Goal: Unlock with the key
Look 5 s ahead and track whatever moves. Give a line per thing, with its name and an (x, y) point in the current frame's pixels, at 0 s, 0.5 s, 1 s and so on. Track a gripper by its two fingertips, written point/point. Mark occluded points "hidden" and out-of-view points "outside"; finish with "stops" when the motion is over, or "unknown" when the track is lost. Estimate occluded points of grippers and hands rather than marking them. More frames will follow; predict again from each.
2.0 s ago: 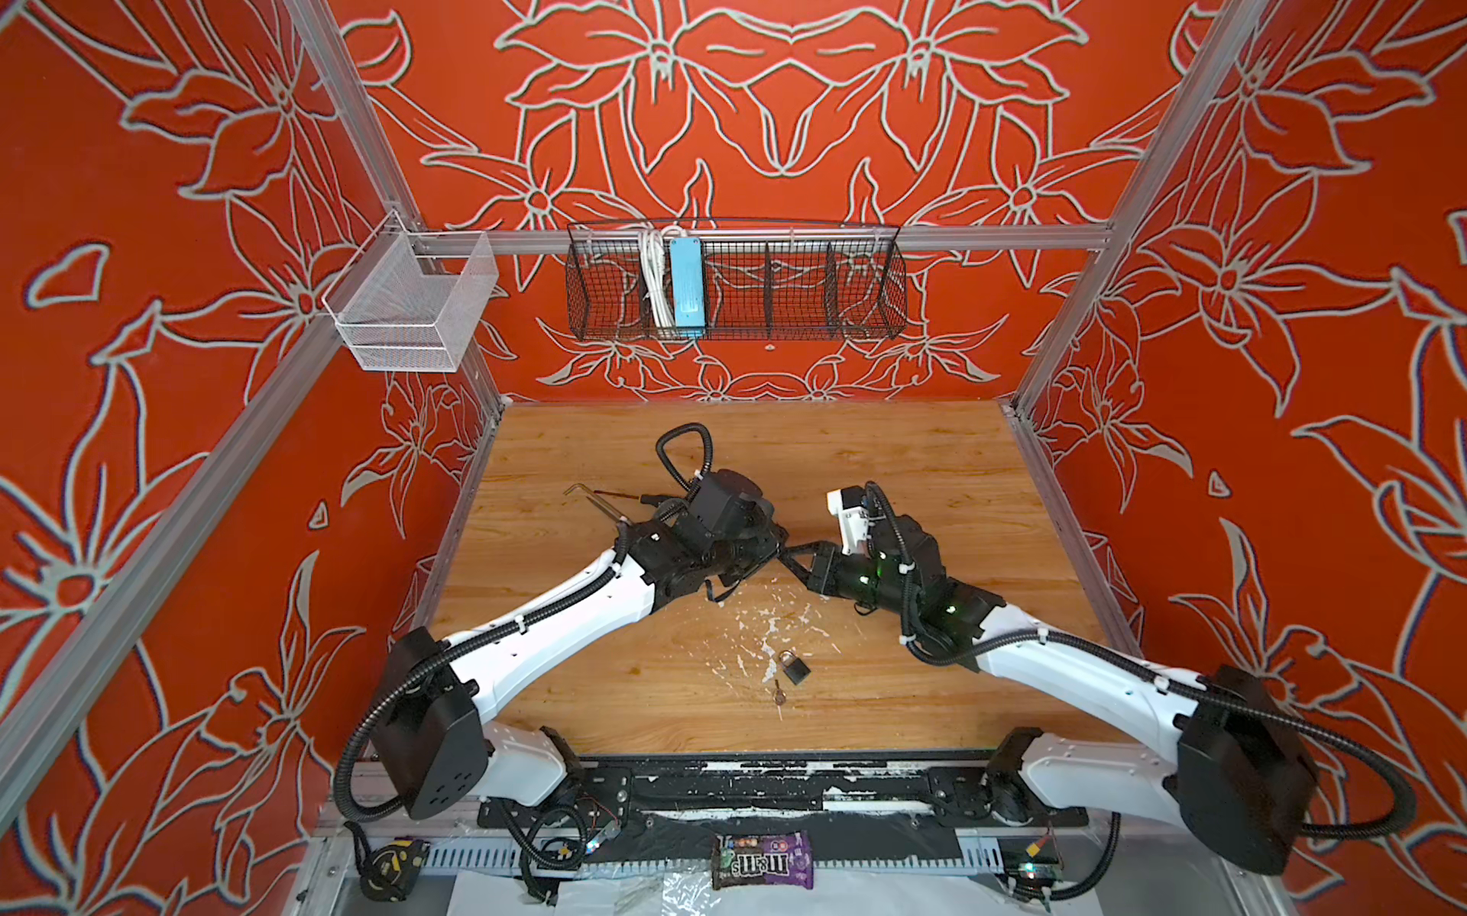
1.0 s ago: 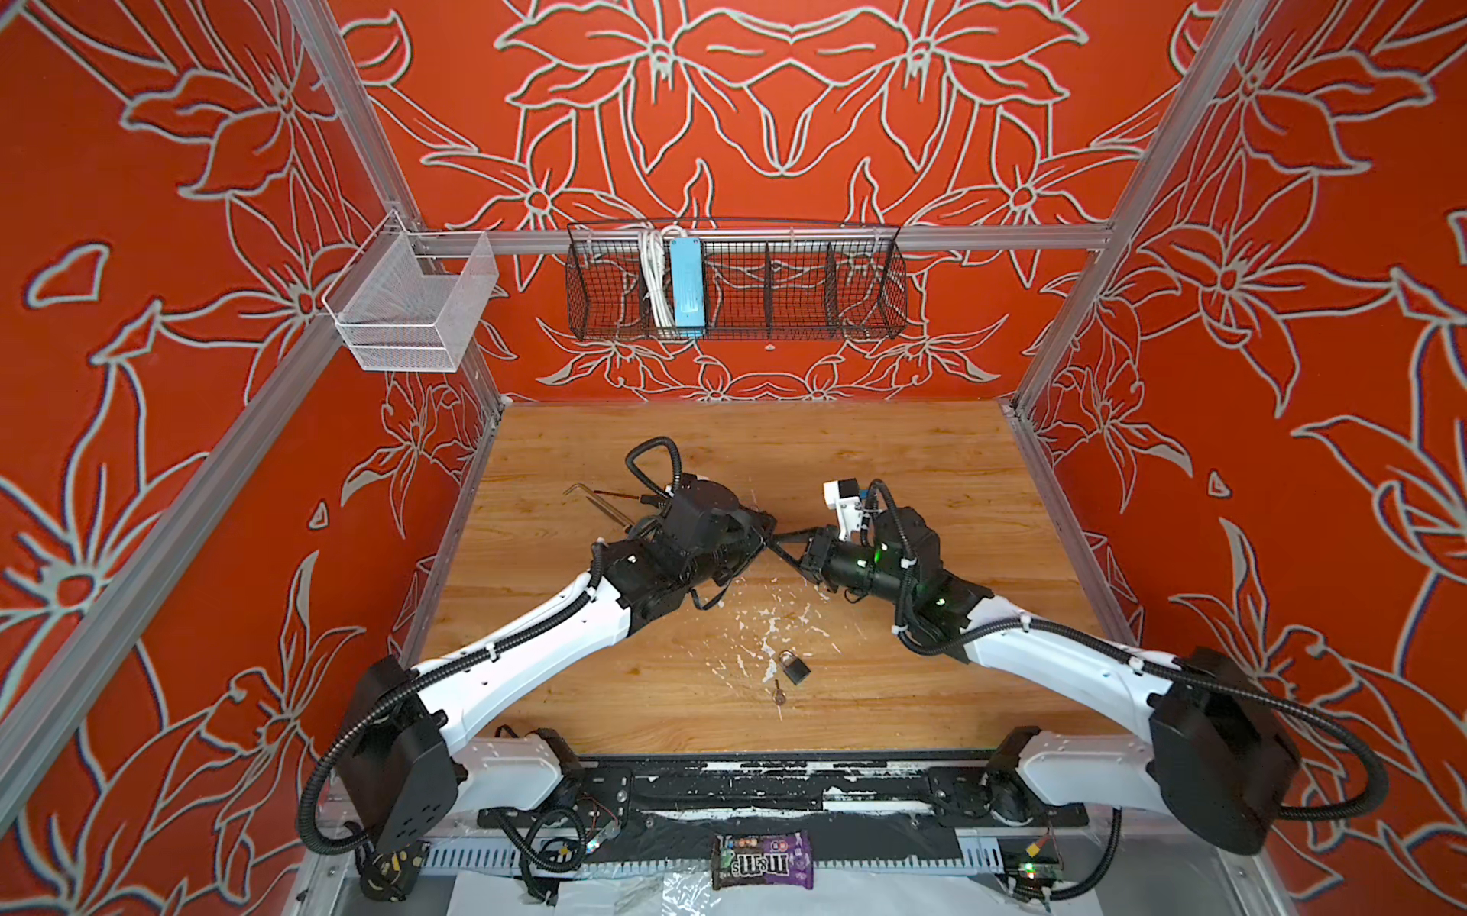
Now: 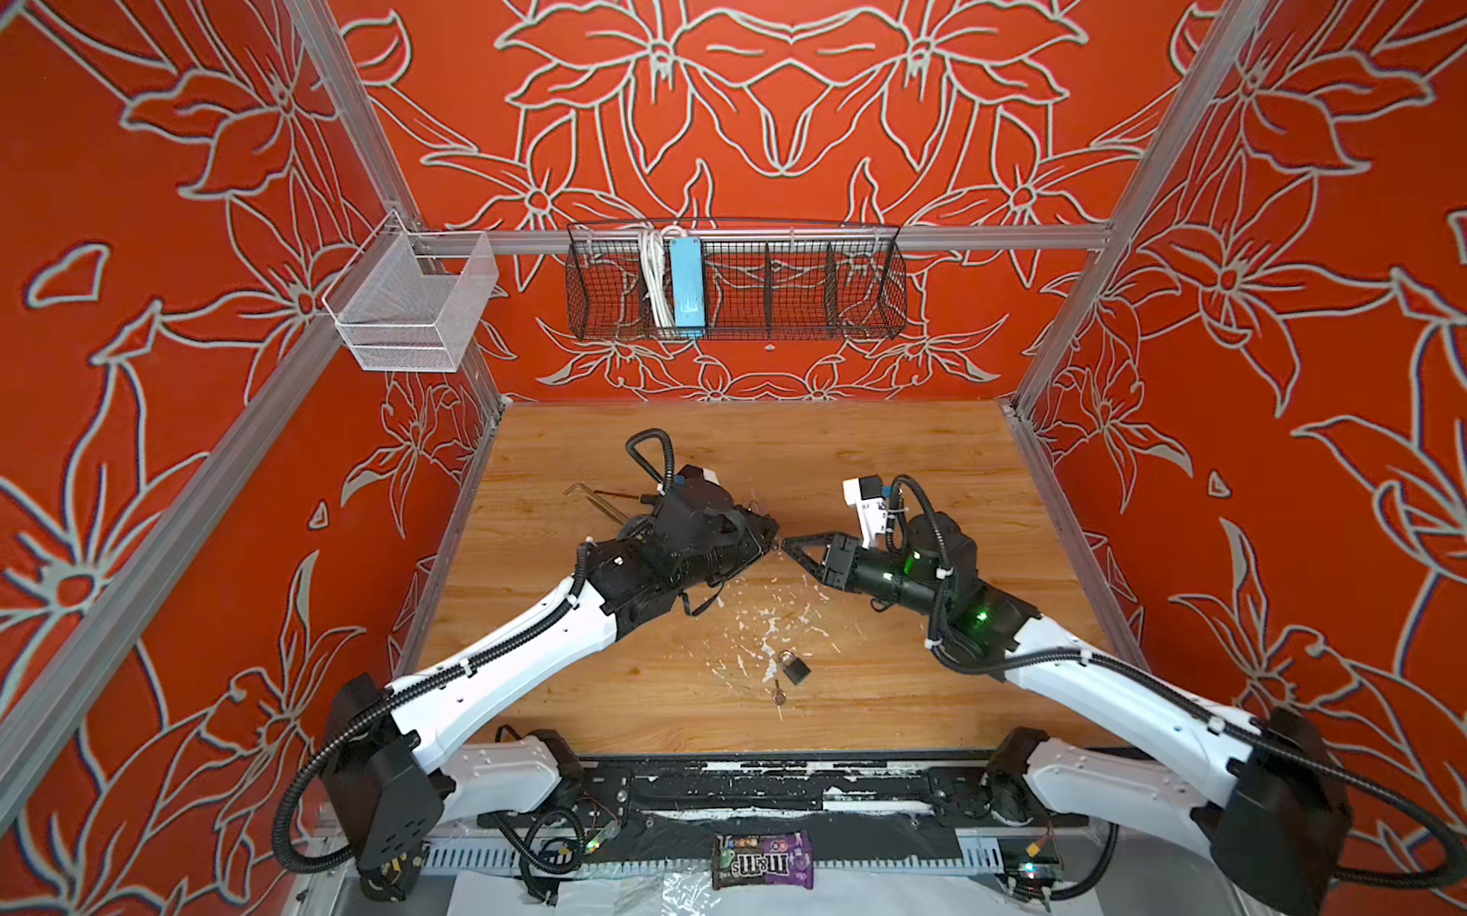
small black padlock: hidden (740, 542) (729, 566) (731, 575) (729, 575) (731, 575) (734, 575) (736, 575) (741, 574) (743, 568) hidden
robot's left gripper: (762, 536)/(775, 526) (735, 557)/(751, 555) (715, 574)/(732, 580) (722, 577)/(737, 587) (723, 581)/(737, 592) (725, 582)/(739, 593) (726, 582)/(740, 593) (727, 581)/(742, 592) (729, 580)/(743, 591) (730, 569)/(745, 579) (710, 581)/(727, 585)
robot's right gripper: (783, 545)/(791, 547) (808, 577)/(825, 576) (783, 562)/(804, 559) (741, 553)/(766, 548) (730, 552)/(758, 547) (735, 546)/(765, 538) (733, 550)/(761, 540) (737, 555)/(765, 544) (754, 556)/(783, 542) (773, 572)/(803, 558) (795, 593)/(826, 585)

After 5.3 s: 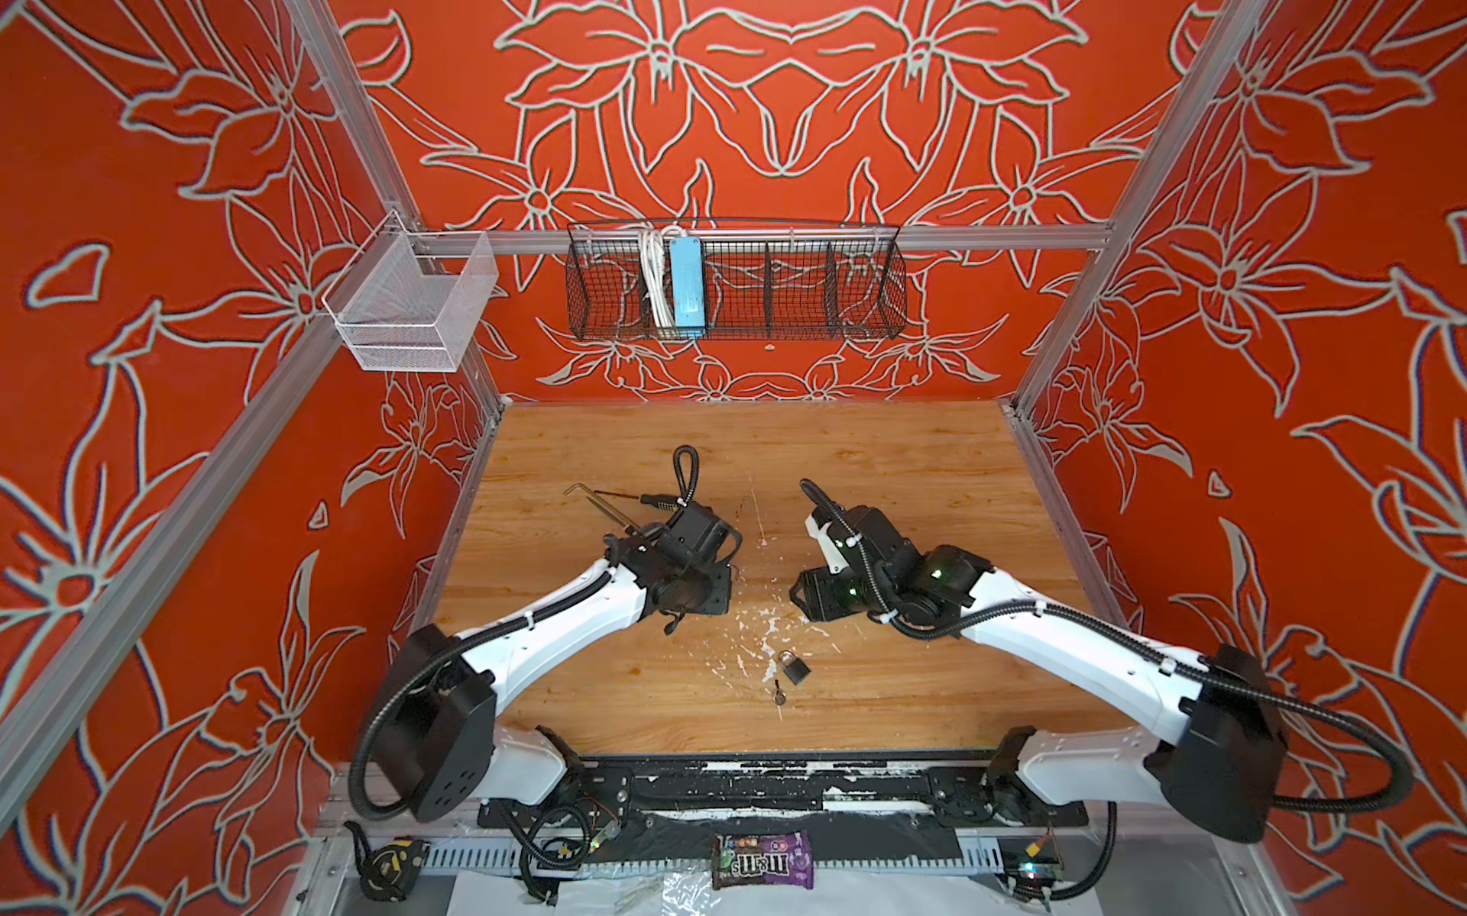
robot's left gripper: (706, 593)/(723, 594) (701, 594)/(717, 593) (698, 598)/(714, 596) (695, 602)/(721, 598) (686, 606)/(732, 596) (673, 610)/(724, 591) (682, 629)/(732, 609) (667, 629)/(715, 604) (651, 629)/(698, 602) stops
robot's right gripper: (793, 593)/(822, 586) (782, 595)/(811, 590) (781, 603)/(809, 598) (780, 606)/(808, 601) (779, 608)/(807, 603) (782, 631)/(809, 625) (773, 676)/(800, 666) (769, 694)/(793, 685) (768, 698)/(783, 692) stops

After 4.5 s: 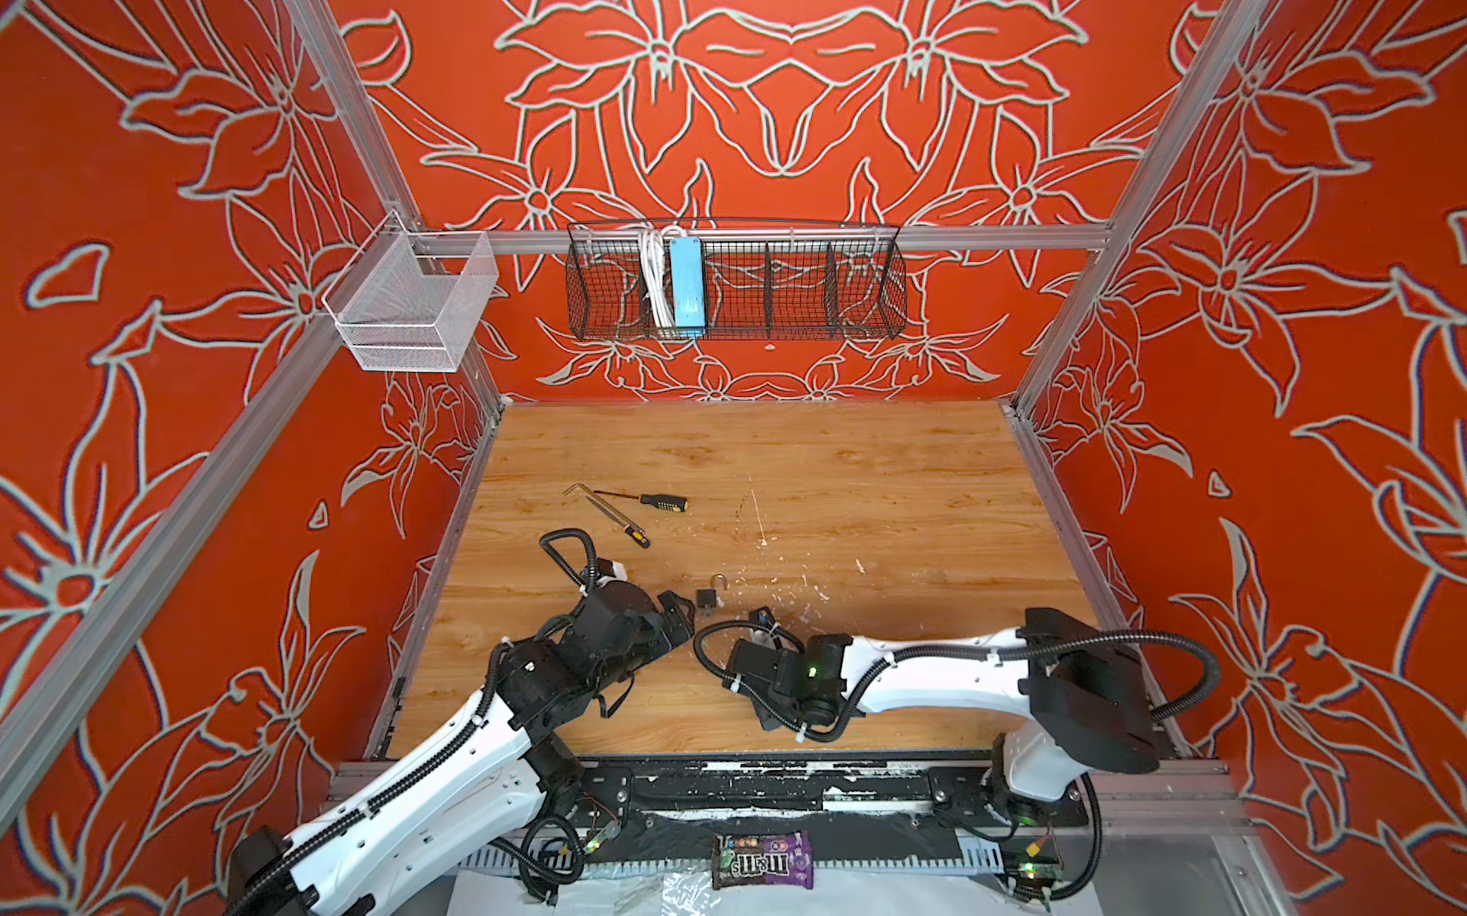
robot's left gripper: (644, 635)/(691, 606) (648, 634)/(694, 605) (651, 631)/(696, 602) (647, 633)/(692, 602) (643, 636)/(686, 605) (644, 635)/(687, 603) (647, 636)/(690, 604) (659, 633)/(699, 600) (684, 617)/(717, 581) (715, 596)/(746, 561) (730, 594)/(752, 551)
robot's right gripper: (770, 695)/(782, 690) (770, 695)/(781, 690) (771, 692)/(781, 688) (767, 691)/(779, 686) (771, 694)/(783, 689) (772, 689)/(782, 685) (776, 689)/(782, 687) (774, 681)/(775, 680) (772, 637)/(773, 637) (790, 605)/(791, 605) (782, 592)/(782, 592)

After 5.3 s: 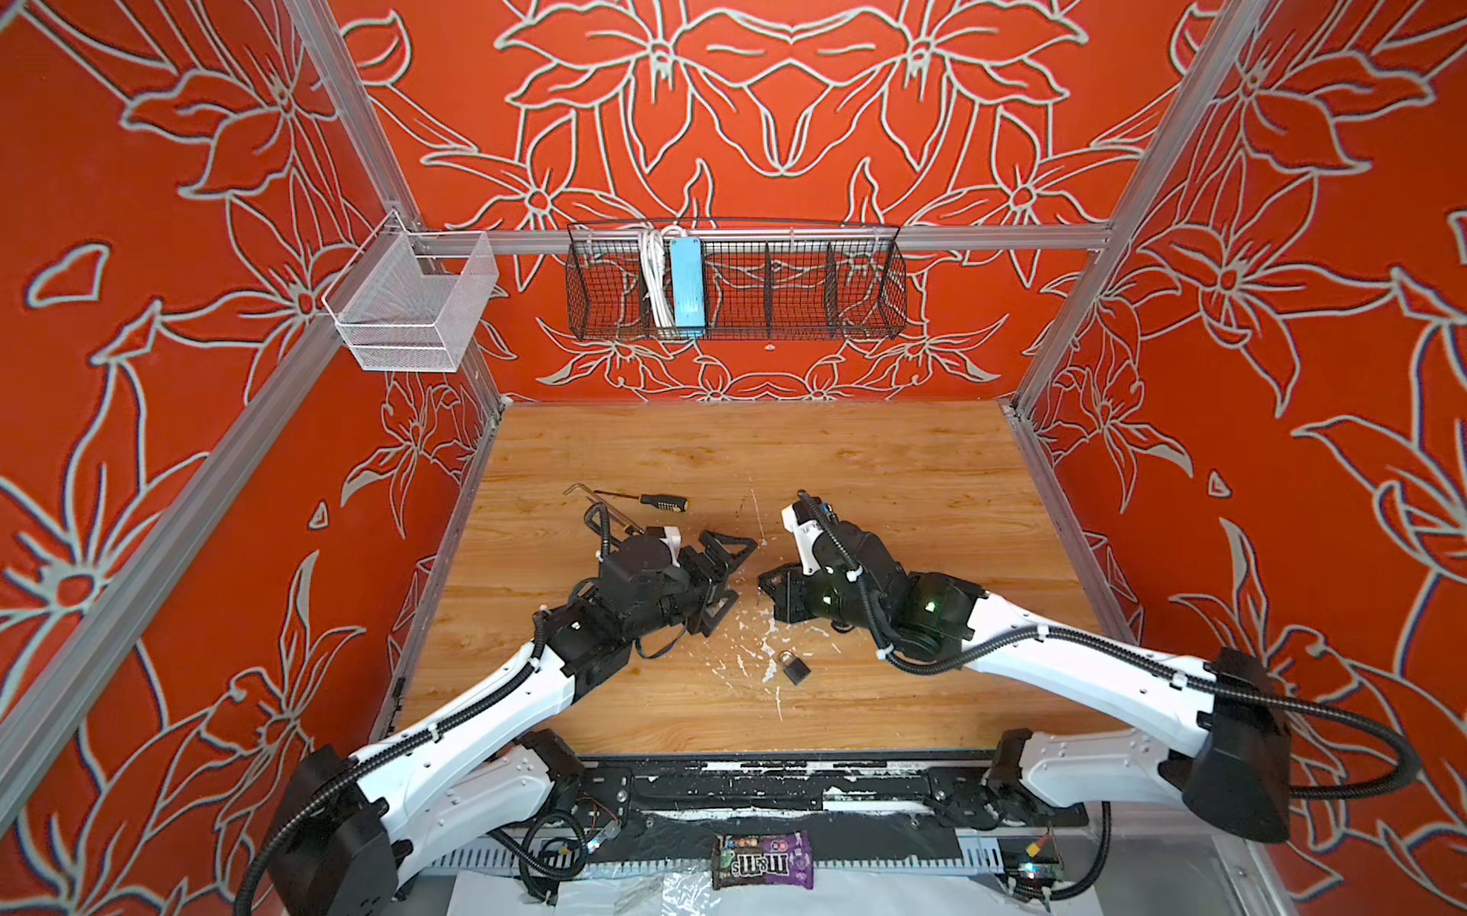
robot's left gripper: (737, 593)/(755, 546) (744, 586)/(758, 536) (709, 547)/(740, 527) (723, 562)/(756, 588) (742, 563)/(764, 588) (764, 563)/(771, 572) (770, 568)/(771, 569) (772, 562)/(772, 563) (781, 567)/(782, 568) (791, 568)/(792, 569) (793, 567)/(794, 568)
robot's right gripper: (761, 578)/(762, 578) (744, 566)/(745, 566) (756, 553)/(757, 553) (760, 542)/(761, 542) (754, 537)/(755, 537) (755, 536)/(756, 536) (758, 530)/(759, 530) (764, 524)/(778, 526) (784, 529)/(798, 525) (778, 540)/(783, 528) (776, 544)/(779, 536)

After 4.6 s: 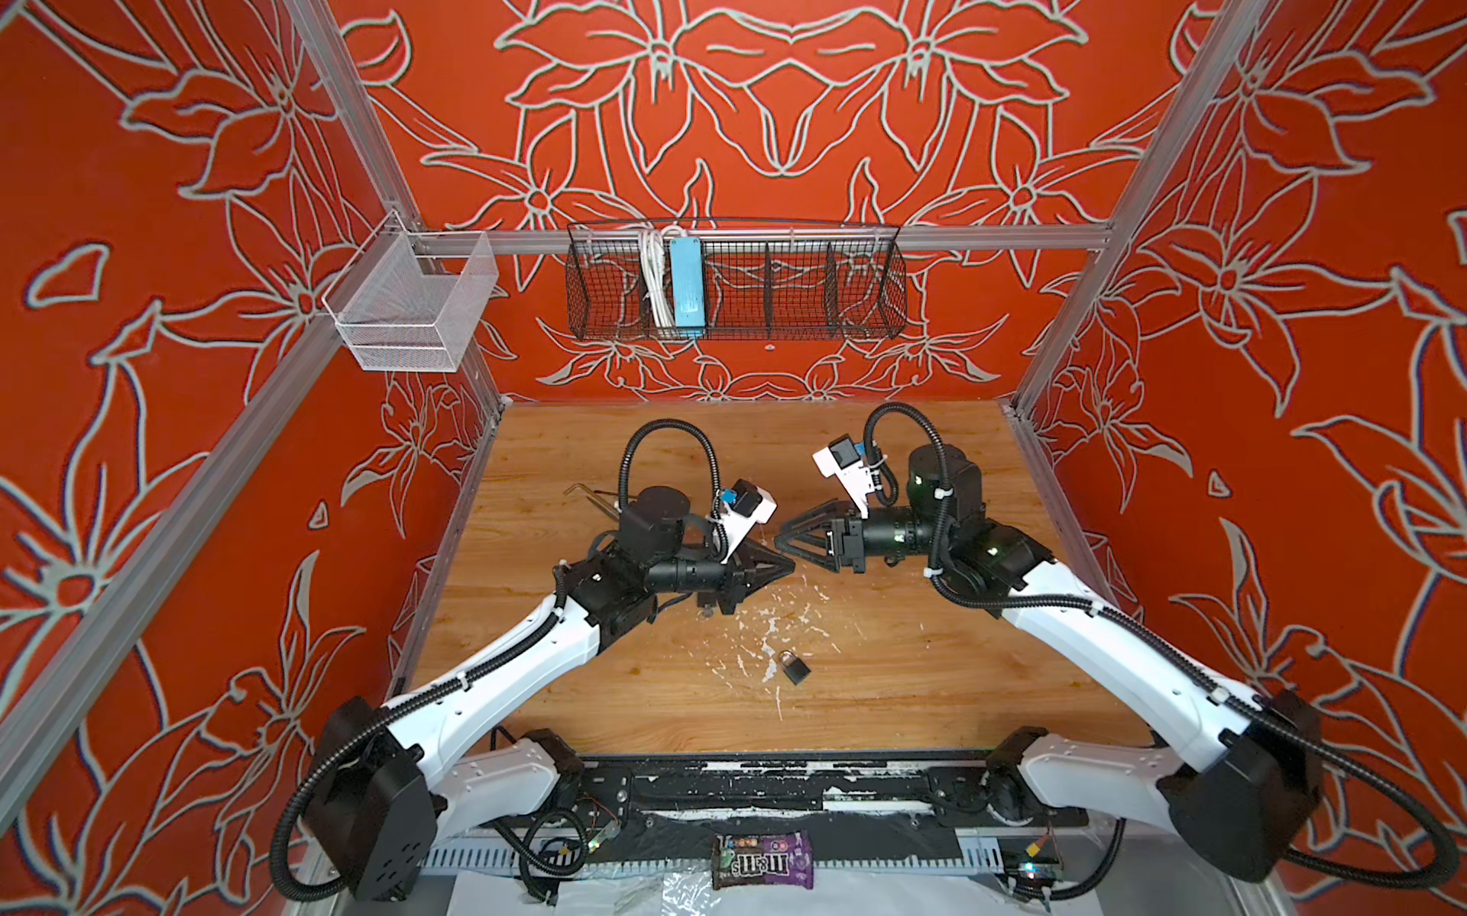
small silver key: (775, 545) (775, 545) (777, 545) (788, 530) (778, 505) (775, 499) (777, 499) (782, 499) (783, 496) stops
robot's left gripper: (792, 567)/(793, 568) (794, 565)/(795, 566) (795, 567)/(795, 568) (761, 529)/(784, 540) (751, 517)/(764, 508) (764, 506)/(771, 499) (772, 498)/(776, 494) (771, 498)/(775, 494) (777, 496)/(777, 496) (785, 489)/(787, 487) (789, 487)/(790, 487)
robot's right gripper: (776, 542)/(781, 531) (776, 545)/(778, 538) (779, 541)/(780, 539) (790, 524)/(791, 523) (781, 495)/(782, 494) (780, 489)/(782, 490) (778, 493)/(780, 494) (787, 489)/(789, 490) (784, 490)/(785, 490) (788, 482)/(789, 483) (792, 480)/(793, 481)

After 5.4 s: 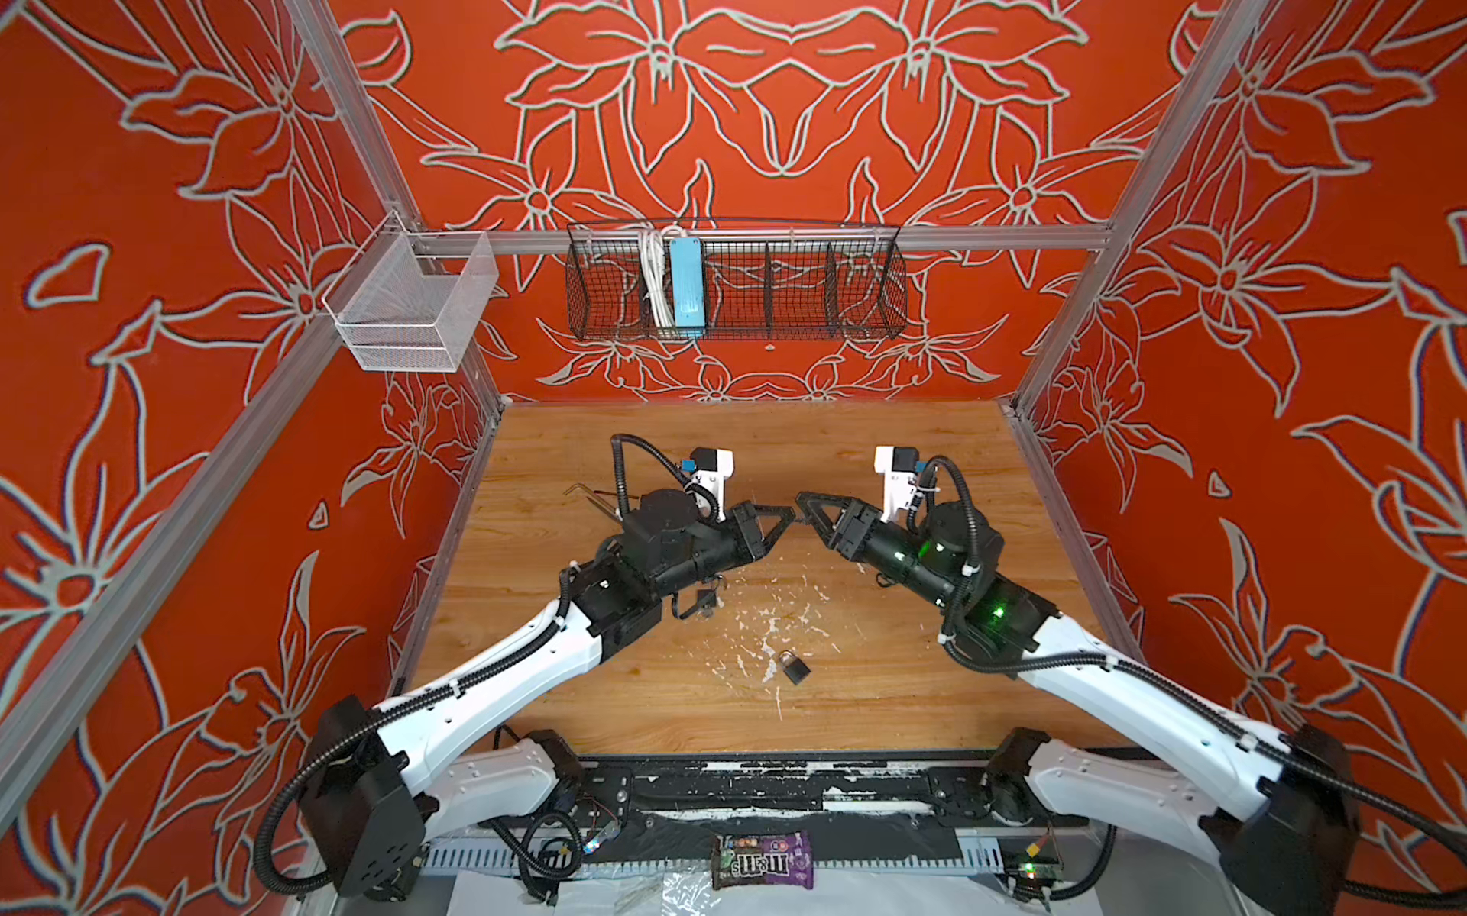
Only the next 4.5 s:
small silver key: (798, 515) (811, 531) (810, 530) (809, 529) (807, 529) (809, 531) (826, 550) hidden hidden hidden
robot's left gripper: (792, 513)/(792, 513) (805, 526)/(805, 526) (807, 525)/(807, 525) (805, 523)/(806, 523) (804, 523)/(805, 523) (800, 519)/(809, 519) (759, 556)/(793, 544) (759, 647)/(802, 630) (785, 674)/(829, 660) (792, 678)/(834, 666)
robot's right gripper: (799, 496)/(812, 501) (816, 531)/(823, 529) (814, 534)/(816, 533) (813, 537)/(814, 536) (812, 535)/(812, 535) (813, 534)/(813, 534) (836, 549)/(836, 549) (856, 591)/(857, 592) (866, 589)/(866, 589) (873, 587)/(874, 587)

